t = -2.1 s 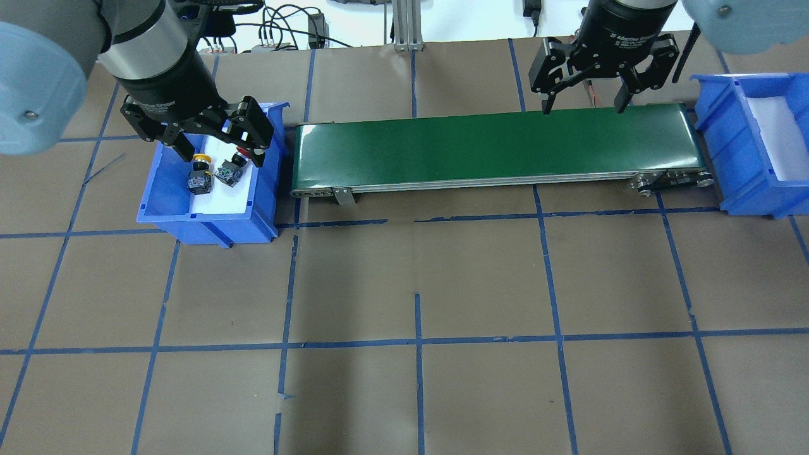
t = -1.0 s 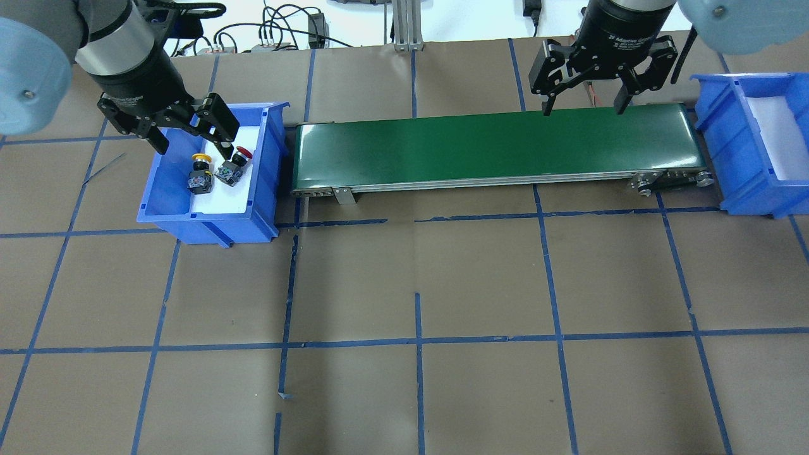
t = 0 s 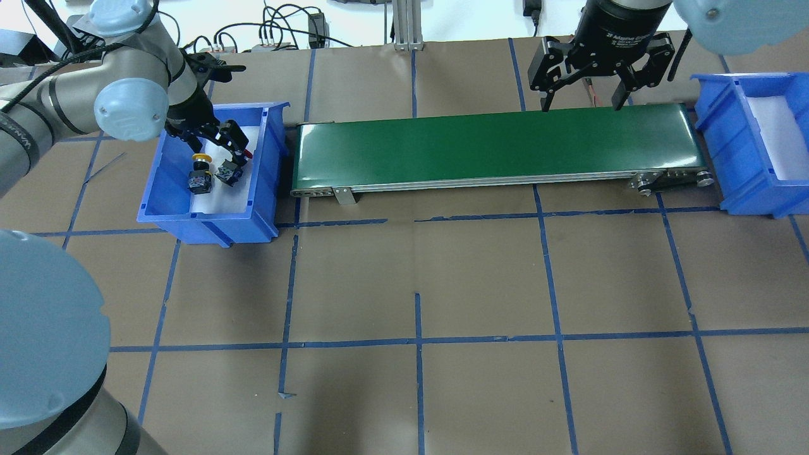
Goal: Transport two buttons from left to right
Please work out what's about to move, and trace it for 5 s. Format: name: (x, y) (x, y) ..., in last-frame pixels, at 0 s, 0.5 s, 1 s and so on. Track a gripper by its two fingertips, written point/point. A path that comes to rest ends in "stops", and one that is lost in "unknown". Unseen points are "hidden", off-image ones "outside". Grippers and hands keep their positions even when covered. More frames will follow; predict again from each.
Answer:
red-capped push button: (233, 167) (233, 167) (233, 167) (230, 160) (219, 138) (231, 128) (291, 142) (329, 152) (332, 156) (336, 159) (341, 158)
robot's left gripper: (199, 149)/(238, 157) (210, 161)/(246, 171) (214, 164)/(248, 174) (224, 167)/(239, 171) (204, 134)/(221, 139) (225, 124)/(246, 127) (297, 140)/(318, 140) (321, 157)/(340, 158) (324, 161)/(342, 162) (317, 156)/(345, 157) (291, 137)/(336, 140)

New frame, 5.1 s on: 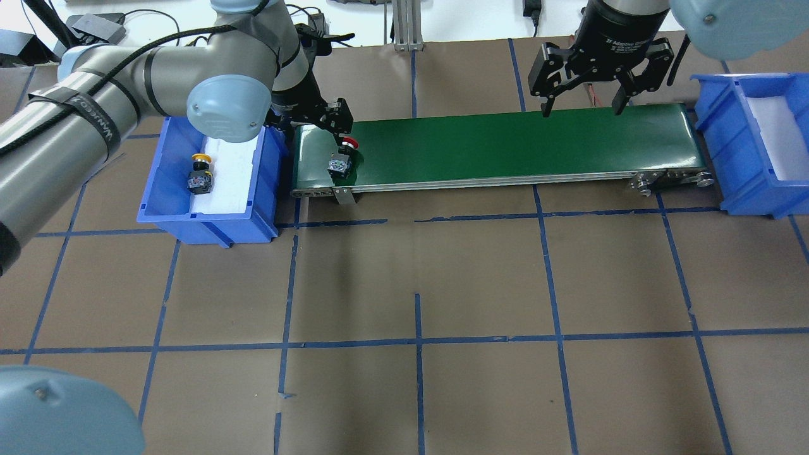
red-capped push button: (343, 158) (349, 158) (356, 157) (360, 157) (367, 157) (373, 156) (379, 155) (385, 155) (391, 154) (397, 154) (403, 154)
robot's left gripper: (283, 136)/(328, 140) (231, 152)/(278, 159) (212, 162)/(251, 180) (199, 155)/(230, 179) (201, 147)/(219, 178) (202, 146)/(203, 182) (204, 140)/(195, 177) (208, 153)/(197, 189) stops

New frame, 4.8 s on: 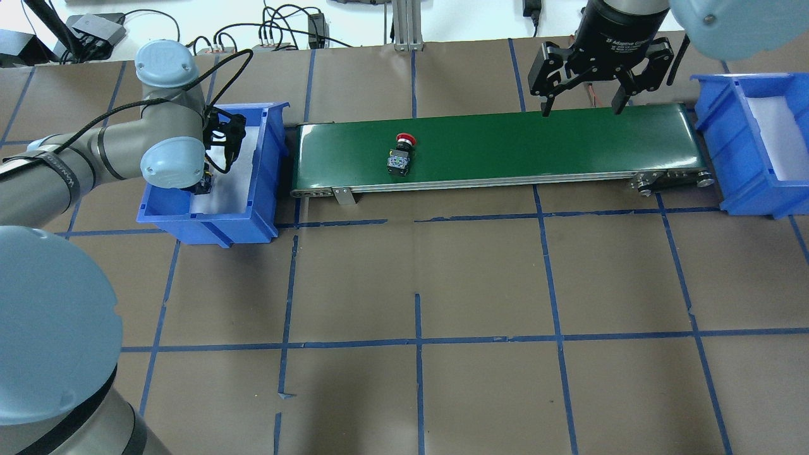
red-capped push button: (401, 154) (407, 153) (412, 153) (417, 153) (424, 153) (431, 152) (436, 152) (442, 152) (448, 152) (452, 151) (461, 150)
yellow-capped push button: (200, 174) (200, 174) (200, 174) (200, 174) (200, 174) (200, 174) (199, 168) (197, 155) (202, 144) (232, 140) (310, 149)
robot's left gripper: (204, 149)/(196, 185) (206, 153)/(197, 189) (208, 156)/(199, 192) (207, 152)/(199, 188) (206, 152)/(198, 188) (207, 154)/(199, 190) (207, 154)/(200, 188) (204, 145)/(197, 176) (216, 123)/(209, 159) (273, 119)/(267, 155) (326, 131)/(322, 165)

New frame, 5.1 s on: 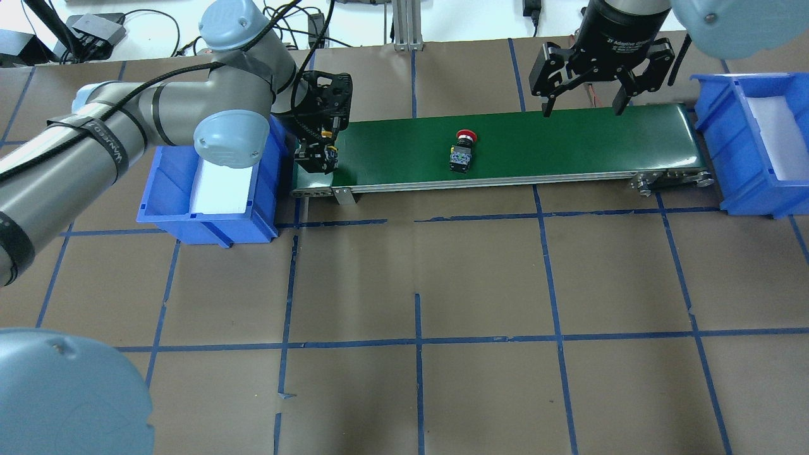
red-capped push button: (463, 150) (470, 149) (477, 149) (483, 148) (488, 148) (495, 148) (502, 148) (509, 147) (516, 147) (522, 147) (528, 146)
yellow-capped push button: (325, 150) (336, 154) (348, 154) (353, 153) (359, 153) (365, 153) (372, 153) (379, 152) (386, 152) (392, 152) (398, 151)
robot's left gripper: (332, 133)/(328, 166) (339, 137)/(335, 169) (336, 124)/(332, 165) (317, 126)/(312, 170) (262, 156)/(281, 201) (216, 169)/(273, 189) (207, 160)/(272, 166) (204, 156)/(270, 161) (202, 155)/(267, 159) (200, 159)/(266, 164) (200, 161)/(265, 166)
robot's right gripper: (548, 113)/(614, 111) (554, 112)/(620, 112) (547, 112)/(613, 111) (551, 112)/(615, 110) (544, 116)/(605, 115) (537, 115)/(594, 114) (538, 116)/(595, 115) (532, 124)/(587, 124) (516, 129)/(566, 131) (510, 140)/(557, 142) (509, 149)/(555, 152)

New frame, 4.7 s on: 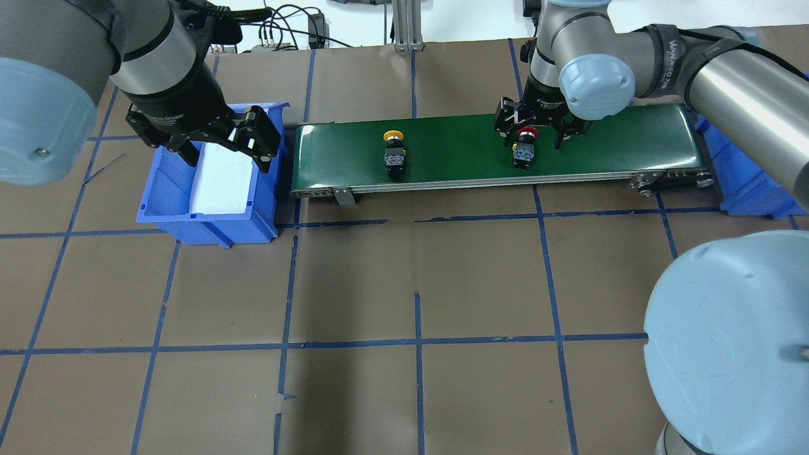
red-capped push button: (525, 147) (530, 145) (534, 144) (537, 142) (602, 110) (705, 82) (763, 89) (783, 106) (775, 123) (776, 130) (776, 130)
yellow-capped push button: (394, 152) (400, 151) (407, 150) (413, 149) (419, 149) (425, 149) (432, 148) (438, 148) (446, 148) (451, 148) (458, 147)
robot's left gripper: (199, 160)/(265, 165) (200, 162)/(265, 167) (199, 165)/(264, 169) (200, 166)/(265, 170) (195, 160)/(260, 164) (161, 148)/(227, 146) (187, 153)/(251, 153) (194, 144)/(259, 146) (184, 139)/(251, 141) (166, 141)/(234, 143) (165, 144)/(233, 146)
robot's right gripper: (510, 144)/(556, 146) (509, 152)/(555, 154) (520, 157)/(547, 159) (526, 154)/(547, 155) (571, 119)/(593, 119) (694, 88)/(717, 85) (780, 92)/(803, 87) (777, 119)/(798, 114) (768, 130)/(790, 126) (774, 112)/outside (742, 82)/(790, 70)

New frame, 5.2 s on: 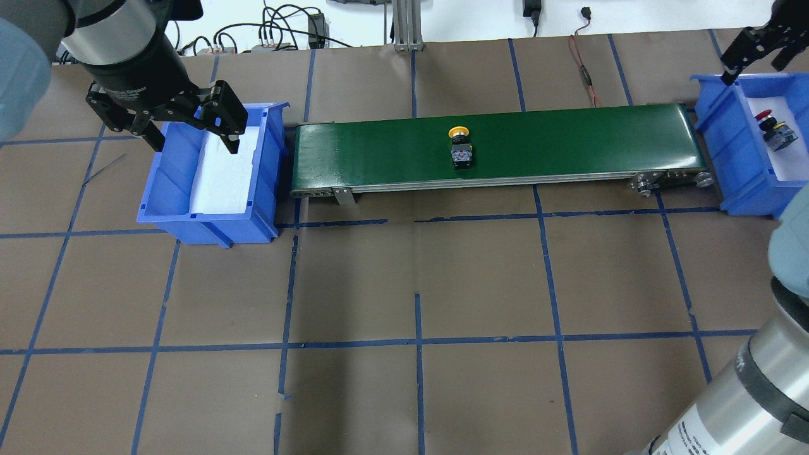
yellow-capped push button: (461, 147) (469, 147) (477, 145) (483, 145) (490, 145) (498, 145) (505, 145) (510, 144) (520, 144) (527, 144) (532, 143)
robot's right gripper: (693, 77)/(739, 63) (593, 105)/(640, 90) (540, 127)/(588, 114) (529, 141)/(576, 130) (523, 146)/(569, 137) (522, 153)/(567, 144) (519, 155)/(565, 150) (516, 154)/(562, 152) (512, 155)/(557, 155) (512, 154)/(553, 155) (527, 152)/(547, 152)

